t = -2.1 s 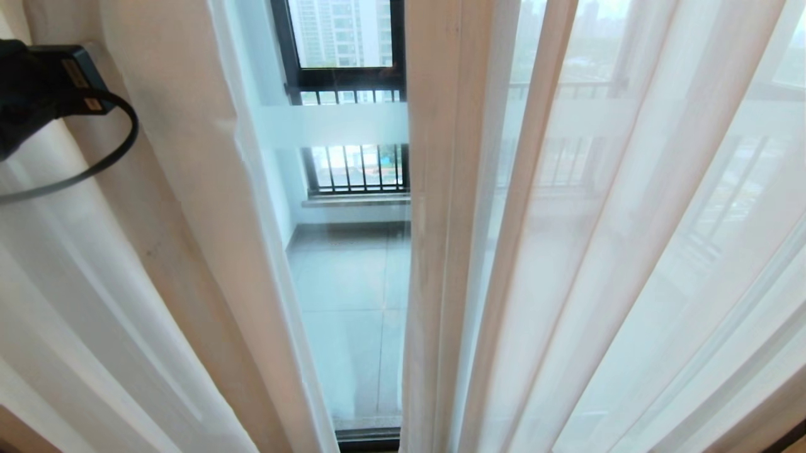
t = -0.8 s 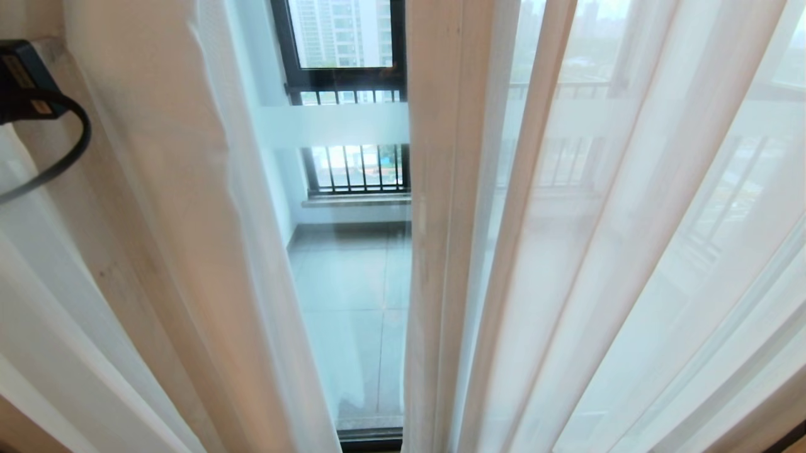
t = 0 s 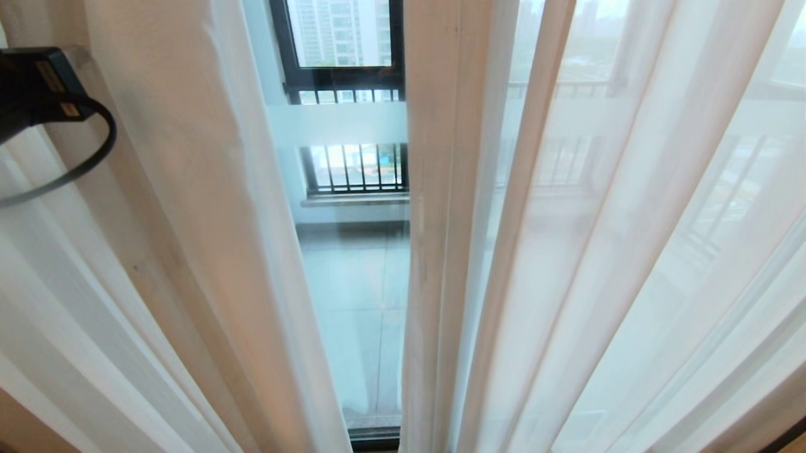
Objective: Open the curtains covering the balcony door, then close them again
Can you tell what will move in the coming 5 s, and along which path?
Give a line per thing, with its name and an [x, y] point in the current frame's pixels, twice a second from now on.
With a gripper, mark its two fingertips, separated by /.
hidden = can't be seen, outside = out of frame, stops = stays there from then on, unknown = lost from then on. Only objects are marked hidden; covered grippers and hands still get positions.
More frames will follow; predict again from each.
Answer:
sheer white curtain: [150, 237] [163, 235] [176, 234] [174, 233] [175, 232] [183, 231] [180, 231] [172, 232] [178, 232] [177, 232] [163, 238]
sheer white curtain: [604, 226] [631, 233] [659, 241] [689, 254] [710, 272] [727, 297] [735, 316] stops
left gripper: [89, 49]/[86, 58] [87, 50]/[83, 59] [82, 50]/[79, 59] [74, 51]/[70, 59] [68, 49]/[65, 58] [65, 47]/[61, 56] [62, 49]/[58, 57] [38, 34]/[35, 43] outside outside outside

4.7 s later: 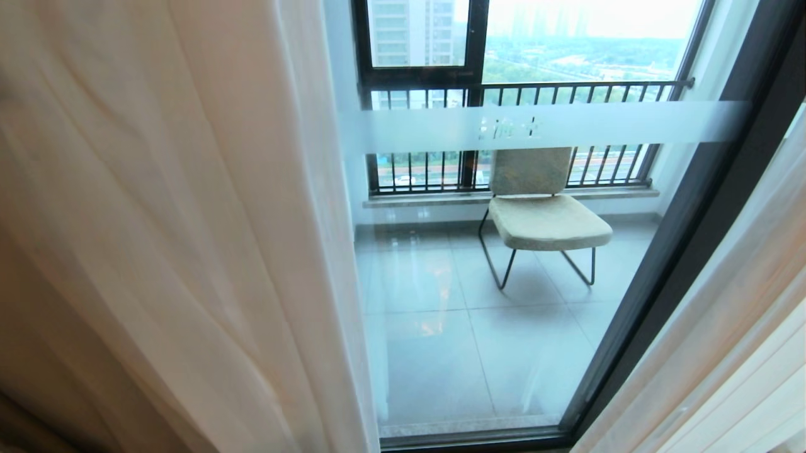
sheer white curtain: [176, 232] [151, 244] [131, 249] [112, 256] [92, 296] [71, 343] [62, 357] stops

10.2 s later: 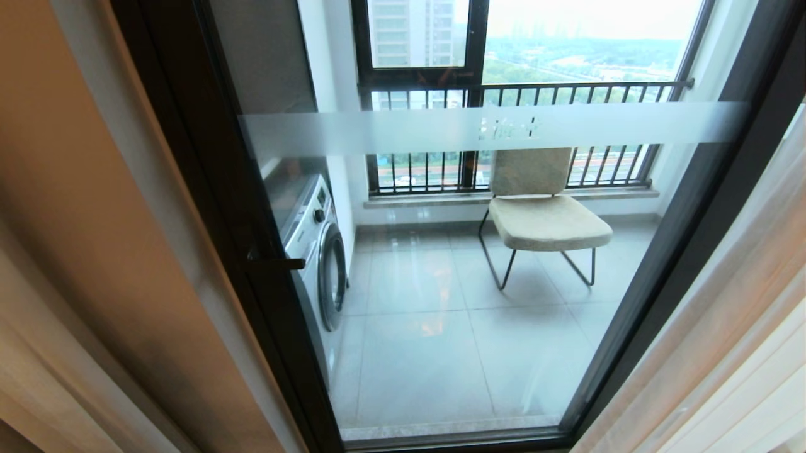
sheer white curtain: [63, 355] [61, 358] [53, 374] [45, 390] [41, 400] [38, 407] stops
sheer white curtain: [735, 318] [733, 311] [717, 286] [697, 260] [673, 247] [648, 236] [641, 233] stops

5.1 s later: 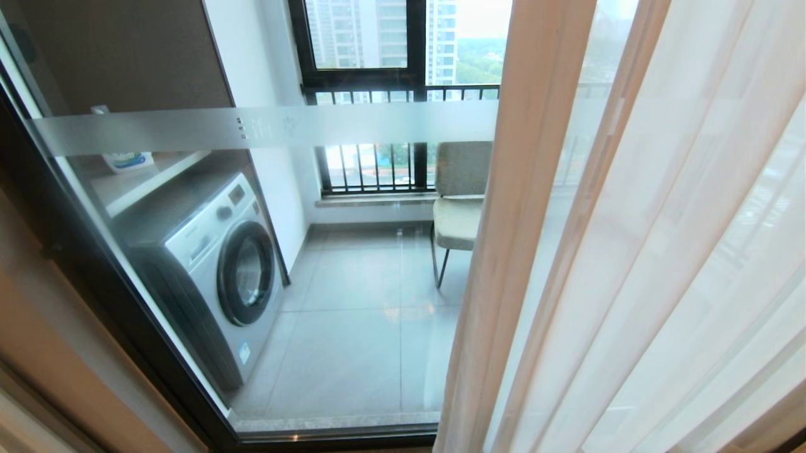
right gripper: outside outside outside outside outside [579, 57]/[639, 47] [552, 56]/[610, 48] [506, 51]/[562, 48] [501, 29]/[545, 30] [514, 21]/[531, 21] [548, 13]/[556, 12]

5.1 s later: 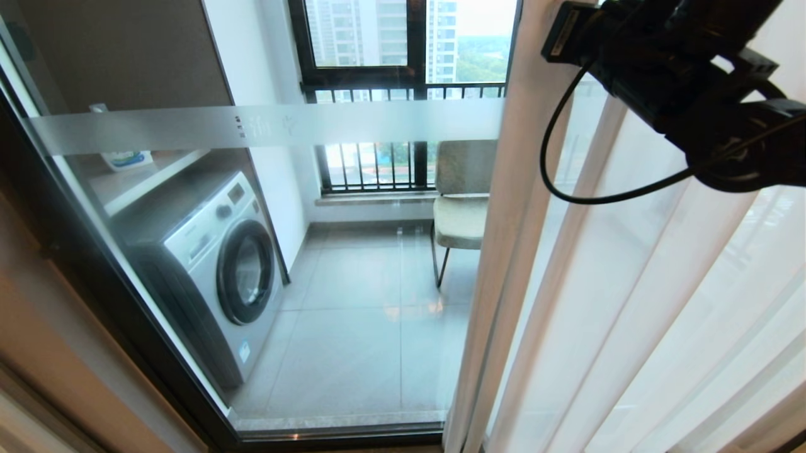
sheer white curtain: [38, 408] [38, 408] [38, 408] [38, 408] [38, 408] [38, 408] [38, 407] [39, 407] [31, 416] [21, 428] [12, 439]
sheer white curtain: [646, 234] [654, 236] [676, 245] [687, 249] [694, 250] [700, 252] [699, 252] [698, 252] [696, 254] [703, 255] [705, 254]
right gripper: [553, 13]/[560, 11] [593, 10]/[600, 9] [669, 13]/[677, 12] [700, 16]/[708, 15] [714, 20]/[722, 19] [728, 24]/[736, 22] [728, 25]/[735, 24] [726, 26]/[733, 25] [734, 24]/[742, 23] [752, 27]/[759, 26] [754, 30]/[762, 29]

